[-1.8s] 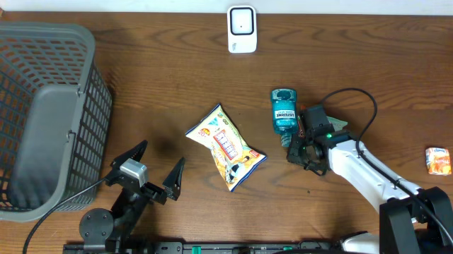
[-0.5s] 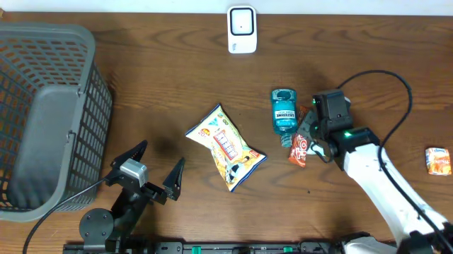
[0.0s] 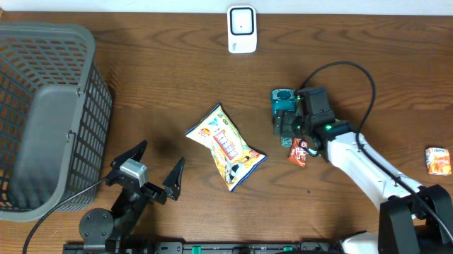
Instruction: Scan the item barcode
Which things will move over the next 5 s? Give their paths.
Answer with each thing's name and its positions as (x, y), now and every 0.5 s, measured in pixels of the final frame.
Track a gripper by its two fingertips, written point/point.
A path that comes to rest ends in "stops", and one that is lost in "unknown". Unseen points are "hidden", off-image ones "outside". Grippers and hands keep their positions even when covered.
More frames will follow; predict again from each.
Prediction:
teal mouthwash bottle: (285, 115) (285, 115) (287, 115) (287, 114) (265, 121) (260, 126) (260, 130) (262, 130) (260, 130) (258, 130) (251, 135)
yellow snack bag: (226, 147) (226, 147) (226, 147) (226, 147) (226, 147) (225, 148) (224, 150) (224, 150) (223, 150) (223, 150) (212, 153)
robot's right gripper: (274, 119)/(300, 122) (270, 126)/(296, 123) (286, 122)/(299, 119) (290, 121)/(301, 120) (255, 134)/(266, 132) (244, 145)/(254, 144) (252, 131)/(271, 127) (251, 128)/(273, 125) (263, 127)/(284, 134) (249, 132)/(269, 137) (251, 139)/(260, 141)

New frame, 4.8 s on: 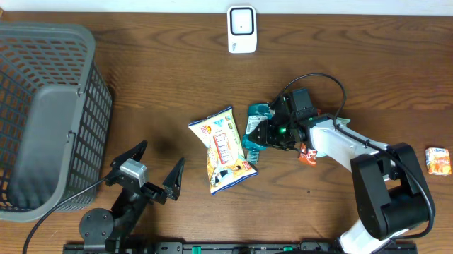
teal mouthwash bottle: (256, 131) (242, 141) (231, 150) (229, 150) (229, 150) (230, 149) (236, 150) (262, 162) (288, 196) (294, 204) (281, 205)
yellow snack bag: (223, 150) (196, 157) (174, 162) stops
robot's right gripper: (252, 139)/(261, 141) (256, 143)/(265, 144) (259, 139)/(273, 134) (244, 166)/(263, 150) (248, 175)/(263, 161) (249, 174)/(253, 170) (251, 161)/(257, 158) (262, 146)/(268, 144) (264, 139)/(275, 134) (273, 190)/(299, 187) (261, 201)/(293, 208)

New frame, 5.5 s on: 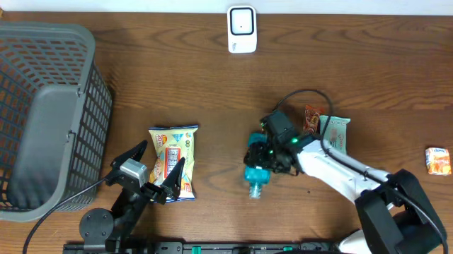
teal mouthwash bottle: (258, 163) (253, 154) (244, 162) (244, 162) (244, 159) (250, 150) (262, 146) (268, 144) (271, 146) (271, 152) (289, 169)
robot's right gripper: (247, 161)/(265, 165) (240, 157)/(254, 150) (243, 150)/(266, 141) (247, 174)/(268, 168) (251, 187)/(269, 183) (251, 177)/(257, 175) (265, 165)/(272, 164) (274, 151)/(282, 150) (276, 147)/(284, 146) (272, 142)/(283, 140) (271, 145)/(291, 141)

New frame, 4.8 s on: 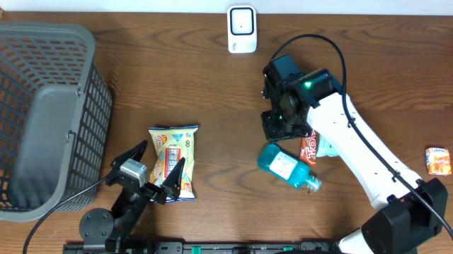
teal mouthwash bottle: (287, 167) (292, 171) (290, 175) (287, 178) (271, 170) (266, 165) (264, 162) (256, 163) (238, 170) (223, 177) (221, 180)
robot's right gripper: (268, 137)/(282, 134) (263, 158)/(293, 144) (267, 177)/(289, 156) (277, 180)/(285, 175) (262, 174)/(267, 172) (256, 160)/(263, 157) (256, 159)/(264, 155) (256, 154)/(262, 151) (253, 153)/(255, 152) (247, 146)/(247, 146) (229, 172)/(241, 161)

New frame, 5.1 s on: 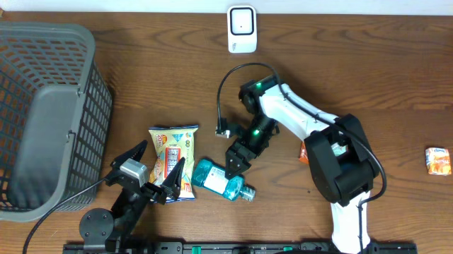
robot's left gripper: (147, 142)/(182, 158) (147, 142)/(182, 158) (146, 141)/(182, 158) (151, 141)/(184, 159) (150, 134)/(183, 137) (162, 166)/(176, 155) (175, 193)/(193, 160) (190, 186)/(202, 155) (196, 184)/(209, 154) (197, 180)/(208, 158) (197, 180)/(208, 157)
robot's right gripper: (227, 177)/(240, 164) (241, 166)/(264, 143) (244, 185)/(270, 169) (249, 186)/(266, 177) (248, 185)/(269, 176) (249, 185)/(269, 177) (249, 186)/(270, 179) (251, 189)/(272, 182) (254, 192)/(274, 186) (246, 191)/(268, 182) (248, 201)/(253, 196)

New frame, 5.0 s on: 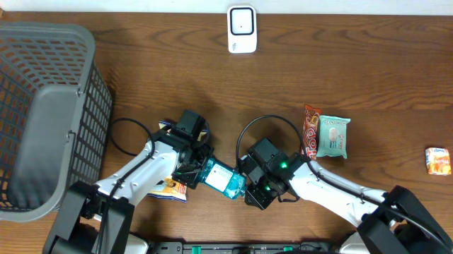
robot's left gripper: (197, 180)/(208, 157) (197, 180)/(208, 157) (196, 181)/(207, 159) (196, 182)/(208, 160) (196, 182)/(208, 160) (195, 183)/(207, 161) (197, 183)/(209, 159) (193, 183)/(209, 154) (192, 180)/(209, 152) (183, 172)/(203, 144) (168, 169)/(191, 143)
robot's right gripper: (248, 200)/(253, 196) (242, 195)/(249, 187) (248, 192)/(251, 189) (253, 200)/(263, 188) (225, 203)/(242, 175) (231, 199)/(237, 189) (235, 196)/(243, 184) (238, 189)/(256, 168) (230, 167)/(260, 177) (226, 170)/(242, 201) (222, 149)/(232, 182)

